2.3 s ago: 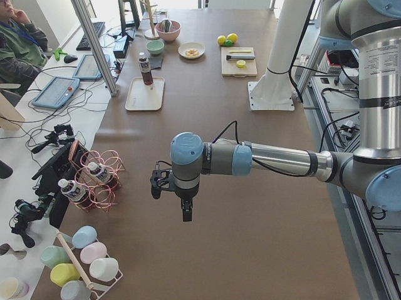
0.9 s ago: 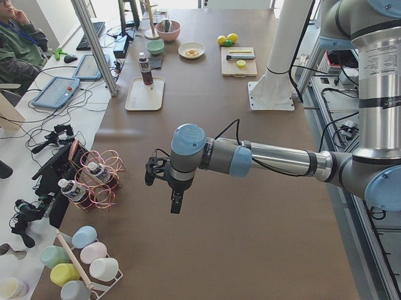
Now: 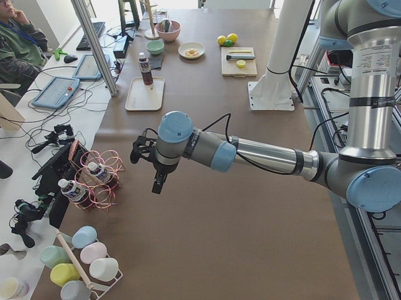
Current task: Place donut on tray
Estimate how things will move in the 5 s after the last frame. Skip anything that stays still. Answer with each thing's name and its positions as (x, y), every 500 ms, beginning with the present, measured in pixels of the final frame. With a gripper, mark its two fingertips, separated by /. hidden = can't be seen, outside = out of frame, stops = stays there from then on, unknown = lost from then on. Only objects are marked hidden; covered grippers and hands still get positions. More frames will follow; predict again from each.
cream round plate: (191, 51) (191, 51) (191, 51) (191, 51) (191, 52) (191, 52) (191, 53) (190, 60) (190, 66) (190, 70) (190, 72)
glazed yellow donut: (192, 52) (192, 52) (192, 52) (192, 52) (191, 53) (191, 54) (191, 56) (190, 62) (188, 68) (187, 72) hidden
robot's left gripper: (157, 190)/(165, 169) (147, 168)/(155, 149) (152, 144)/(157, 126) (153, 139)/(158, 121) (151, 136)/(156, 118) (151, 135)/(156, 117) (152, 131)/(156, 113) (156, 115)/(158, 97) (170, 101)/(170, 83) (179, 96)/(179, 80) (183, 92)/(182, 77)
robot's right gripper: (202, 10)/(200, 5) (192, 22)/(190, 16) (189, 37)/(188, 32) (188, 48)/(189, 43) (189, 49)/(189, 46) (190, 48)/(190, 48) (190, 46)/(190, 46) (186, 47)/(186, 47) (186, 61)/(186, 60) (187, 65)/(187, 65) (189, 66)/(189, 66)

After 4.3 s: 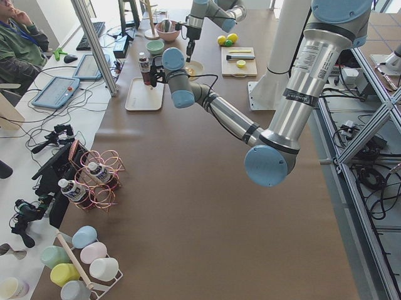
cream round plate: (189, 70) (190, 71) (191, 72) (191, 73) (190, 73) (190, 72) (189, 71) (189, 69) (180, 73) (168, 80) (156, 87)
glazed yellow donut: (187, 72) hidden hidden hidden hidden hidden hidden hidden hidden hidden (157, 89)
robot's left gripper: (175, 97)/(175, 81) (182, 94)/(181, 78) (183, 90)/(183, 80) (184, 89)/(184, 82) (184, 89)/(184, 82) (185, 90)/(184, 83) (184, 87)/(184, 86) (184, 88)/(184, 87) (181, 91)/(181, 91) (172, 97)/(172, 96) (153, 99)/(153, 99)
robot's right gripper: (187, 64)/(187, 64) (188, 66)/(188, 66) (189, 67)/(189, 67) (190, 67)/(190, 66) (189, 66)/(189, 66) (189, 66)/(189, 66) (188, 65)/(188, 65) (186, 65)/(188, 63) (186, 60)/(189, 56) (185, 54)/(189, 51) (186, 47)/(188, 44)

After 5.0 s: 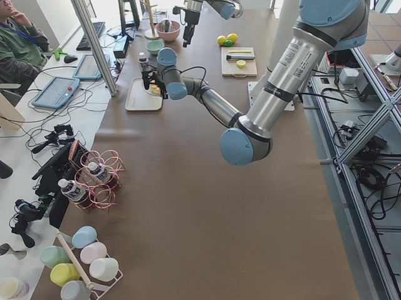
cream round plate: (157, 87) (146, 91) (136, 94) (137, 95) (140, 96) stops
glazed yellow donut: (157, 89) (147, 92) (137, 96) (138, 97) (141, 98) stops
robot's left gripper: (154, 99)/(154, 98) (139, 104)/(139, 104) (138, 106)/(138, 105) (144, 104)/(143, 103) (143, 104)/(142, 96) (139, 109)/(140, 96) (129, 120)/(134, 106) (119, 161)/(129, 144) (145, 219)/(155, 197) (168, 251)/(174, 224) (174, 254)/(180, 226)
robot's right gripper: (185, 47)/(188, 44) (185, 44)/(188, 42) (186, 46)/(188, 43) (187, 48)/(188, 44) (184, 44)/(184, 40) (179, 28)/(178, 23) (187, 12)/(185, 6) (196, 1)/outside outside outside outside

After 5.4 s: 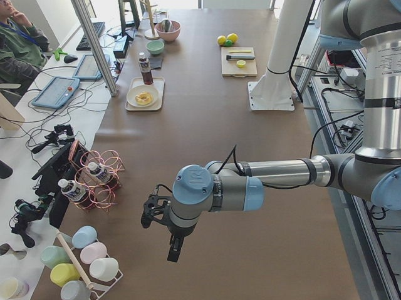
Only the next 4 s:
robot's left gripper: (173, 255)/(179, 228) (177, 259)/(183, 231) (180, 260)/(185, 232) stops

